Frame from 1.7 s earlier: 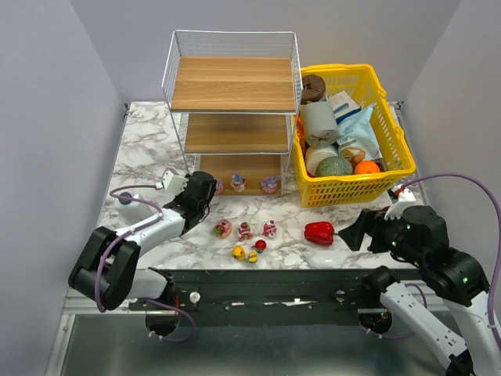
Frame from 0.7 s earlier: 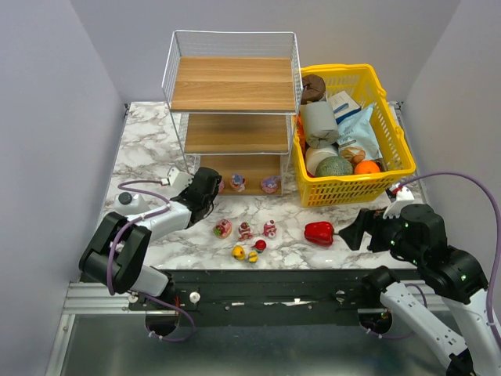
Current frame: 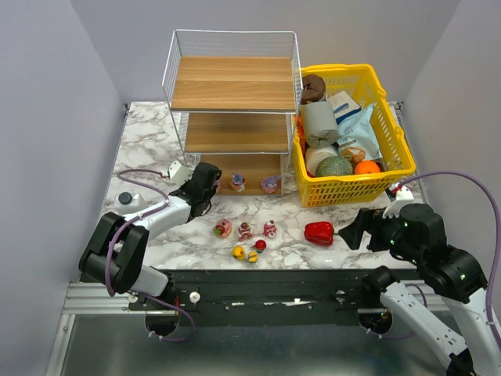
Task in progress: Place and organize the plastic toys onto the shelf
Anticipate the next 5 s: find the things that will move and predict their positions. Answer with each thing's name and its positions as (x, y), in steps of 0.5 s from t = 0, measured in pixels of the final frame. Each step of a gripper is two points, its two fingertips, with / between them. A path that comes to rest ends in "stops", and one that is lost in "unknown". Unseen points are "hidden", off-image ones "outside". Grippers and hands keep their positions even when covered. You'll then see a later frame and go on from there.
purple long-eared bunny toy: (213, 183) (216, 181) (218, 178) (220, 177) (220, 176) (220, 176) (220, 175) (219, 174) stops
robot's left gripper: (208, 187)/(209, 186) (206, 184)/(207, 184) (214, 179)/(216, 177) (210, 184)/(221, 175) (220, 191)/(225, 187) (225, 188)/(226, 188) (226, 187)/(227, 187) (224, 187)/(224, 187) (218, 185)/(218, 185) (214, 185)/(214, 185) (205, 192)/(209, 188)
robot's right gripper: (340, 231)/(365, 229) (340, 230)/(365, 228) (340, 230)/(365, 228) (340, 230)/(364, 228) (339, 230)/(364, 228) (339, 230)/(364, 228) (339, 230)/(364, 228) (339, 230)/(364, 228) (339, 230)/(364, 228) (339, 230)/(364, 228) (331, 231)/(355, 226)

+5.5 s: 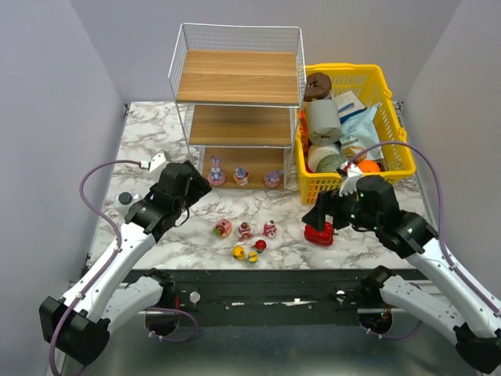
pink bear toy with white hat: (269, 229) (269, 229) hidden hidden hidden hidden (276, 136) hidden hidden hidden hidden
robot's left gripper: (186, 196)/(207, 182) (183, 193)/(208, 185) (186, 197)/(211, 192) (186, 194)/(211, 190) (185, 194)/(210, 189) (185, 199)/(210, 195) (183, 200)/(208, 196) stops
robot's right gripper: (303, 218)/(324, 212) (273, 230)/(296, 218) (260, 234)/(280, 223) (263, 233)/(278, 226) (261, 229)/(271, 224) (260, 209)/(271, 205) (270, 134)/(286, 132) (276, 107)/(292, 105) (275, 88)/(291, 85) (271, 89)/(287, 86) (267, 87)/(283, 85)

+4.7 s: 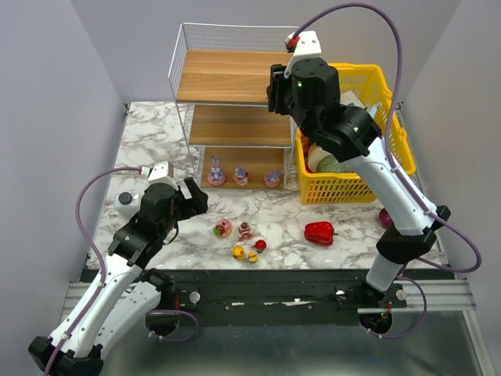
robot's right gripper: (269, 89)/(285, 87) (267, 87)/(282, 85) (263, 83)/(278, 81) (265, 78)/(280, 77) (265, 81)/(286, 80) (257, 81)/(285, 79) (269, 70)/(299, 68) (286, 140)/(310, 125) (247, 246)/(262, 230) (235, 241)/(252, 229) (237, 232)/(254, 224)

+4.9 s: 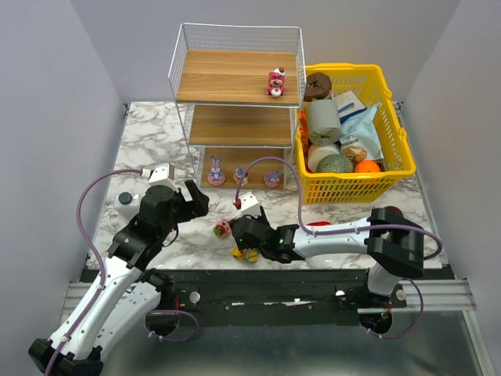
pink bear toy with strawberry hat: hidden hidden hidden (239, 170) (241, 130) hidden hidden hidden hidden hidden hidden
robot's right gripper: (237, 234)/(253, 225) (239, 229)/(249, 224) (238, 225)/(246, 221) (236, 179)/(247, 175) (242, 120)/(255, 117) (237, 94)/(251, 90) (236, 90)/(250, 87) (235, 87)/(249, 84) (234, 82)/(248, 79) (234, 79)/(247, 76) (229, 80)/(252, 75)

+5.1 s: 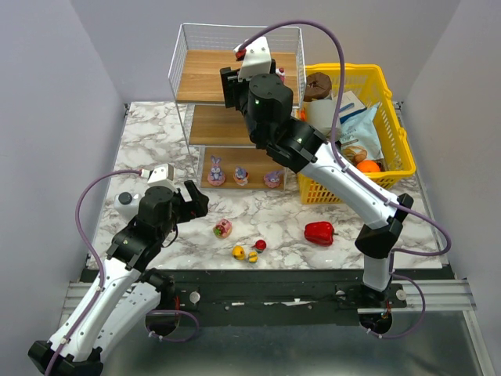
robot's left gripper: (182, 202)/(207, 197) (182, 202)/(207, 197) (182, 202)/(207, 197) (182, 202)/(207, 197) (182, 202)/(207, 197) (182, 203)/(207, 198) (182, 203)/(207, 198) (182, 203)/(207, 198) (182, 204)/(207, 199) (197, 221)/(219, 215) (204, 242)/(222, 233)
robot's right gripper: (228, 80)/(253, 74) (229, 79)/(257, 73) (253, 70)/(264, 68) (237, 103)/(237, 103) (241, 106)/(241, 106) (246, 103)/(246, 103) (248, 100)/(248, 100) (249, 97)/(249, 97) (251, 109)/(254, 108) (251, 138)/(270, 130) (269, 153)/(288, 146)

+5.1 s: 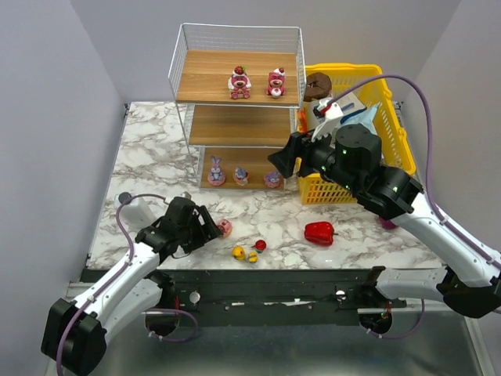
round pink bear cake toy: (222, 229) (222, 229) (222, 229) (219, 212) (211, 163) (201, 133) (198, 106) (195, 93) (196, 90) (199, 91) (202, 88)
robot's left gripper: (205, 242)/(222, 233) (210, 233)/(223, 221) (218, 233)/(223, 226) (216, 217)/(221, 212) (208, 170)/(214, 163) (195, 138)/(201, 130) (192, 111)/(198, 103) (191, 100)/(196, 92) (189, 97)/(195, 87) (188, 93)/(195, 80) (191, 91)/(199, 78)
robot's right gripper: (270, 156)/(290, 148) (284, 163)/(303, 156) (299, 176)/(319, 168) (310, 178)/(331, 171) (313, 178)/(334, 171) (314, 180)/(335, 173) (318, 179)/(340, 173) (322, 180)/(344, 174) (322, 184)/(343, 178) stops

